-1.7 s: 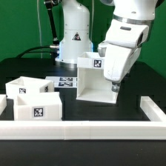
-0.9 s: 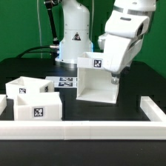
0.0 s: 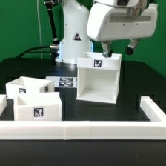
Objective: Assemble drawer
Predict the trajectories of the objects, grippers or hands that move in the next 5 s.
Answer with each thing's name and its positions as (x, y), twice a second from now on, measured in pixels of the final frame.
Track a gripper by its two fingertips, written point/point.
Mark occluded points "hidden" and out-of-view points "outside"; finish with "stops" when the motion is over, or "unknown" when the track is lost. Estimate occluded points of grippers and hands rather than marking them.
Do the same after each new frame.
white drawer housing: (99, 78) (99, 78) (99, 78) (99, 78) (99, 78) (99, 78) (99, 78) (101, 79) (106, 87) (109, 92) (108, 91)
gripper: (109, 56)/(127, 54) (106, 46)/(129, 48) (106, 55)/(129, 56) (107, 58)/(130, 59) (107, 62)/(130, 63) (114, 63)/(122, 63) (117, 63)/(119, 63) (118, 63)/(119, 63) (126, 70)/(127, 70) (129, 75)/(131, 75) (131, 75)/(133, 75)

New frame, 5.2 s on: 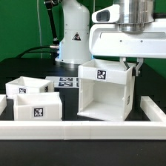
white drawer housing: (107, 89) (113, 88) (120, 87) (125, 89) (129, 93) (132, 95) stops
gripper: (131, 75)/(133, 75) (131, 76)/(132, 76) (135, 75)/(136, 76) (139, 78)/(140, 78) (145, 85)/(146, 85) (148, 86)/(149, 87) (147, 86)/(150, 88) (137, 78)/(157, 84) (127, 57)/(156, 60) (116, 59)/(147, 60) (92, 58)/(122, 56)

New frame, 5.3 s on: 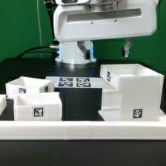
white drawer with knob: (38, 108) (38, 108) (38, 108) (38, 108) (38, 108) (38, 108) (38, 108) (38, 108) (43, 102) (51, 100) (60, 100)
gripper: (89, 59)/(119, 56) (56, 69)/(84, 66) (55, 71)/(83, 68) (42, 87)/(69, 84) (41, 102)/(67, 99) (42, 109)/(68, 106) (48, 108)/(63, 106) (55, 107)/(57, 107) (57, 103)/(59, 103) (66, 95)/(67, 95) (65, 96)/(66, 95)

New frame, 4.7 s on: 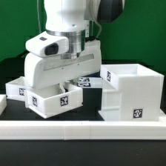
white drawer housing: (132, 95) (132, 95) (132, 95) (132, 95) (132, 95) (132, 95) (132, 95) (132, 95) (133, 96) (136, 96) (137, 97)
white drawer with knob: (54, 99) (63, 101) (69, 103) (72, 104) (75, 105) (80, 107) (85, 110) (87, 112) (92, 114) (97, 114) (98, 114)
gripper: (65, 96)/(67, 95) (67, 96)/(68, 95) (65, 97)/(65, 96) (65, 99)/(65, 98) (70, 102)/(70, 101) (68, 103)/(68, 102) (72, 106)/(72, 106) (72, 108)/(71, 107) (79, 110)/(79, 109) (81, 110)/(81, 109) (86, 110)/(86, 109)

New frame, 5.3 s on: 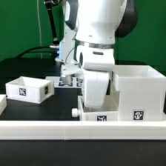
white drawer with knob: (99, 114) (101, 114) (101, 114) (101, 114) (101, 114) (101, 114) (103, 114) (108, 114) (114, 114) (123, 114) (128, 113)
gripper: (87, 110)/(87, 109) (90, 109)/(90, 109) (89, 111)/(88, 106) (90, 103)/(88, 92) (80, 92)/(78, 82) (61, 96)/(60, 85) (59, 111)/(56, 98) (79, 116)/(75, 102) (84, 117)/(79, 103) (98, 118)/(90, 104) (107, 118)/(97, 104)

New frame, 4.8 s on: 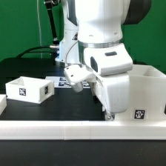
gripper: (107, 118)/(97, 104) (95, 117)/(87, 103) (75, 105)/(71, 94) (68, 99)/(69, 92) (54, 92)/(58, 86) (46, 88)/(53, 82) (27, 85)/(46, 81) (26, 83)/(49, 80) (27, 82)/(52, 81) (31, 82)/(55, 82) (36, 83)/(58, 84)

